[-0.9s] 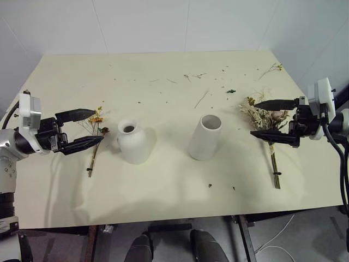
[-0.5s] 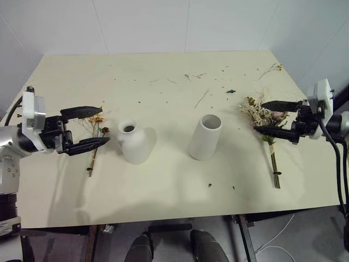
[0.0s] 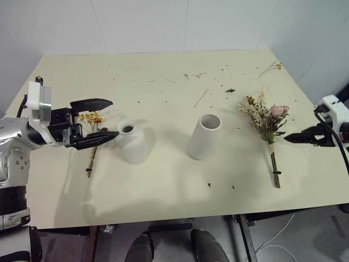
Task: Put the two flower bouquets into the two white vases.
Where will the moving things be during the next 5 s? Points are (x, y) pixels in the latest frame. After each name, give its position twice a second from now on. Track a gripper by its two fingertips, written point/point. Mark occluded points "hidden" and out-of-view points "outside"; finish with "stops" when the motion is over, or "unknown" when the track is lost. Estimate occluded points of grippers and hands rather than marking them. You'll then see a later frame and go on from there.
pink rose bouquet: (266, 127) (266, 125) (258, 125) (254, 80) (251, 35) (236, 45) (225, 64) (219, 76) stops
small yellow flower bouquet: (95, 136) (93, 138) (91, 139) (93, 138) (95, 137) (95, 136) (95, 136) (97, 136) (95, 137) (94, 129) (87, 88)
left gripper: (113, 103)/(119, 133) (120, 102)/(127, 133) (124, 99)/(133, 130) (123, 99)/(133, 129) (121, 99)/(134, 128) (109, 99)/(124, 125) (90, 100)/(107, 122) (71, 110)/(91, 124) (108, 144)/(112, 145) (109, 142)/(111, 144) (100, 103)/(104, 105)
right gripper: (287, 136)/(284, 138) (278, 141)/(275, 143) (270, 143)/(268, 145) (251, 103)/(248, 105) (233, 63)/(229, 66) (230, 70)/(224, 79) (241, 81)/(232, 98) (252, 98)/(246, 123) (239, 115)/(242, 144) (230, 121)/(234, 153) (234, 116)/(235, 147)

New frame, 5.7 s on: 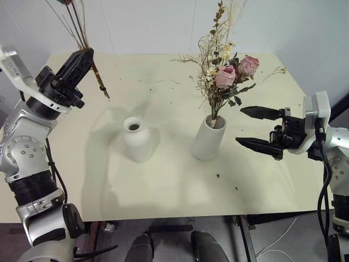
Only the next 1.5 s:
small yellow flower bouquet: (77, 30) (98, 56) (113, 84) (124, 102)
left gripper: (89, 49)/(93, 51) (108, 71)/(115, 77) (122, 94)/(132, 105) (127, 108)/(140, 125)
right gripper: (240, 110)/(236, 139) (240, 107)/(234, 135) (239, 105)/(232, 132) (239, 104)/(231, 130)

